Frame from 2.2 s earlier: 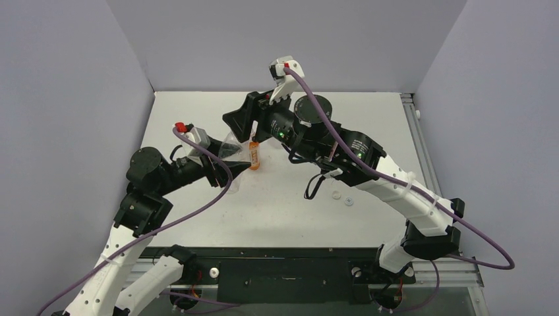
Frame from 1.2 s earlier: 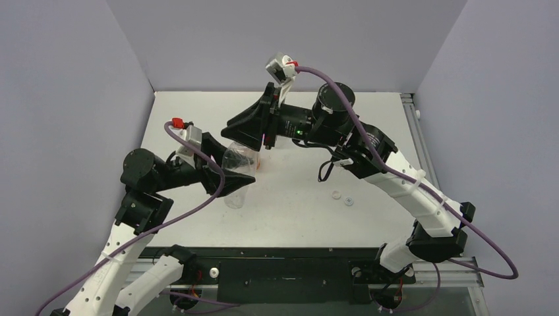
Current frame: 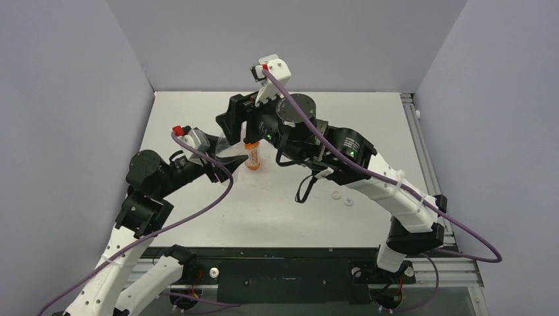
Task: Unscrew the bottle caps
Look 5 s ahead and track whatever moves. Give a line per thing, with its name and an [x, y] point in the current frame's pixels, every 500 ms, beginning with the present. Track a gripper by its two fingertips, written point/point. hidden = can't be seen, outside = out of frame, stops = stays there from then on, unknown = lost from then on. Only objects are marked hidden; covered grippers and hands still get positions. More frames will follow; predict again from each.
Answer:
clear unlabeled plastic bottle: [229, 159] [235, 167] [241, 174] [240, 176] [236, 172] [235, 171] [239, 173] [242, 176] [244, 179] [267, 172] [292, 160]
robot's left gripper: [239, 141]/[247, 153] [240, 141]/[248, 154] [256, 168]/[257, 182] [252, 169]/[254, 184] [247, 163]/[252, 178] [247, 164]/[251, 178] [249, 165]/[253, 179] [252, 169]/[256, 183] [254, 172]/[257, 186] [244, 168]/[255, 196] [232, 178]/[246, 203]
robot's right gripper: [218, 118]/[241, 108] [225, 116]/[235, 111] [239, 138]/[243, 129] [289, 123]/[295, 119] [303, 194]/[311, 193] [302, 202]/[312, 202] [299, 160]/[319, 159] [254, 142]/[270, 127] [242, 156]/[247, 150] [264, 148]/[271, 142] [286, 142]/[294, 139]

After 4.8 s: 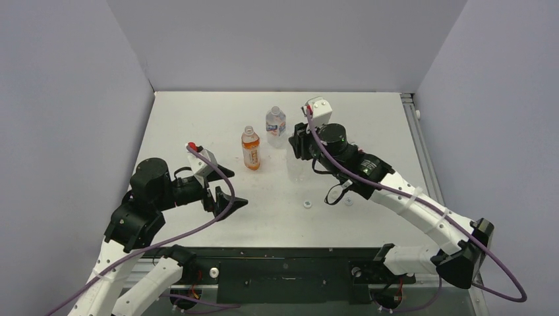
clear unlabeled plastic bottle: [296, 159] [286, 161] [283, 161] [285, 164] [295, 179] [311, 220] [307, 234] stops
white bottle cap: [307, 204] [307, 204] [307, 204] [307, 204] [307, 201] [306, 189] [304, 176] [304, 176] [304, 176] [304, 176] hidden
red-labeled plastic bottle: hidden [352, 152] [352, 152] [352, 152] [352, 152] [352, 152] [351, 153] [348, 157] [343, 154] [290, 131] [265, 134]
red bottle cap: hidden [333, 133] [333, 133] [333, 133] [333, 133] [333, 133] [333, 133] hidden hidden [299, 86] [272, 86]
robot's left gripper: [235, 173]/[248, 200] [232, 179]/[246, 204] [231, 178]/[245, 204] [231, 178]/[245, 203] [231, 177]/[245, 203] [231, 177]/[245, 202] [231, 176]/[245, 202] [232, 176]/[246, 202] [238, 168]/[252, 192] [249, 155]/[262, 172] [254, 162]/[260, 183]
robot's right gripper: [291, 139]/[299, 136] [280, 143]/[288, 141] [278, 144]/[286, 142] [278, 149]/[294, 144] [278, 147]/[293, 143] [314, 119]/[336, 122] [334, 135]/[356, 138] [335, 152]/[357, 153] [336, 146]/[351, 149] [279, 125]/[296, 125] [245, 131]/[264, 128]

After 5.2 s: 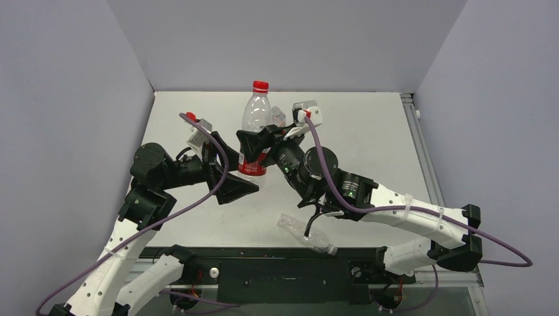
red-labeled plastic bottle: [255, 135] [247, 142] [245, 149] [241, 158] [239, 163] [240, 165] [238, 161] [235, 155] [235, 155] [236, 158] [238, 166]
red bottle cap: [260, 86] [249, 92] [248, 101] [249, 117] hidden hidden hidden [240, 120] hidden hidden [241, 130]
robot's left gripper: [255, 164]/[259, 186] [256, 165]/[259, 180] [255, 161]/[257, 172] [246, 165]/[250, 180] [244, 167]/[249, 182] [242, 160]/[253, 189] [252, 160]/[256, 171] [246, 152]/[251, 162] [245, 152]/[251, 162] [245, 152]/[251, 163] [253, 163]/[255, 174]
robot's right gripper: [239, 132]/[258, 128] [230, 137]/[250, 130] [224, 146]/[252, 136] [237, 113]/[266, 104] [221, 126]/[243, 117] [231, 127]/[242, 123] [228, 128]/[240, 123] [230, 123]/[249, 117] [222, 117]/[242, 111] [225, 121]/[237, 117] [223, 136]/[229, 126]

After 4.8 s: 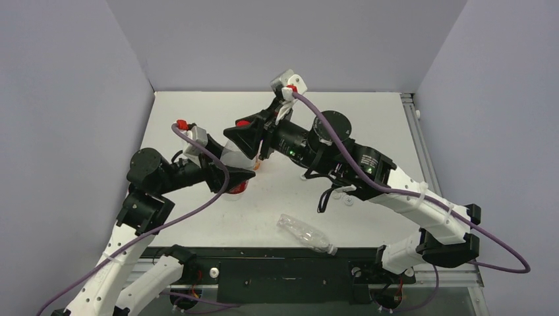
red bottle cap: [243, 126] [238, 136] [246, 119] hidden hidden hidden hidden [251, 136] [246, 125] hidden hidden
robot's left gripper: [251, 160]/[254, 170] [255, 172]/[254, 184] [246, 151]/[252, 160] [244, 149]/[250, 159] [244, 150]/[251, 159] [244, 150]/[251, 159] [253, 164]/[256, 174] [258, 179]/[256, 191] [249, 151]/[254, 162] [245, 149]/[251, 159] [254, 163]/[257, 175]
robot's right gripper: [226, 129]/[235, 121] [226, 149]/[227, 136] [234, 106]/[264, 87] [226, 114]/[243, 106] [229, 112]/[240, 107] [231, 112]/[241, 108] [231, 129]/[238, 120] [234, 148]/[237, 130] [235, 110]/[263, 93] [228, 121]/[239, 116] [237, 136]/[244, 128]

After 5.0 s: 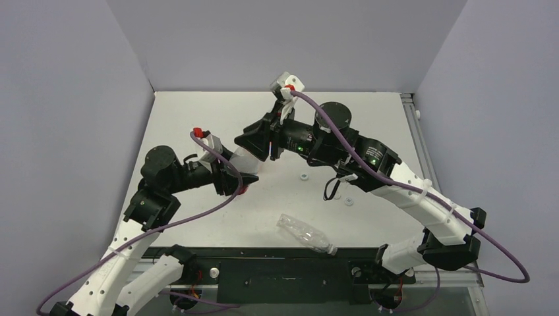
red-labeled plastic bottle: [245, 165] [247, 179] [247, 176] [248, 175] [249, 174] [250, 172] [255, 168] [269, 158] [299, 142] stops
red bottle cap: hidden [286, 113] hidden hidden [300, 203] stops
robot's left gripper: [254, 164]/[258, 175] [257, 178]/[259, 189] [252, 174]/[256, 184] [253, 174]/[257, 184] [254, 174]/[258, 184] [256, 170]/[261, 180] [257, 171]/[261, 180] [248, 166]/[261, 188] [207, 151]/[228, 159] [192, 151]/[216, 156] [191, 148]/[215, 153]
robot's right gripper: [237, 136]/[244, 128] [272, 108]/[279, 100] [313, 179]/[321, 178] [304, 192]/[312, 191] [296, 183]/[317, 181] [269, 138]/[291, 129] [246, 154]/[254, 148] [270, 140]/[279, 135] [293, 129]/[302, 126] [296, 130]/[307, 127] [293, 131]/[311, 128]

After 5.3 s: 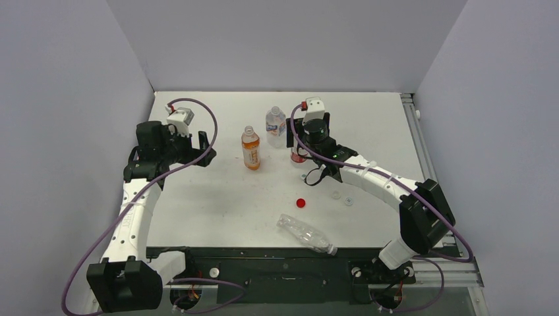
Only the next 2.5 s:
robot's left gripper: [191, 147]/[215, 152] [191, 144]/[215, 149] [192, 156]/[215, 158] [188, 163]/[211, 165] [191, 165]/[215, 167] [190, 160]/[214, 162]
robot's right gripper: [290, 132]/[313, 128] [297, 128]/[322, 124] [387, 126]/[410, 141] [391, 160]/[413, 175] [384, 162]/[407, 174] [384, 155]/[407, 166]

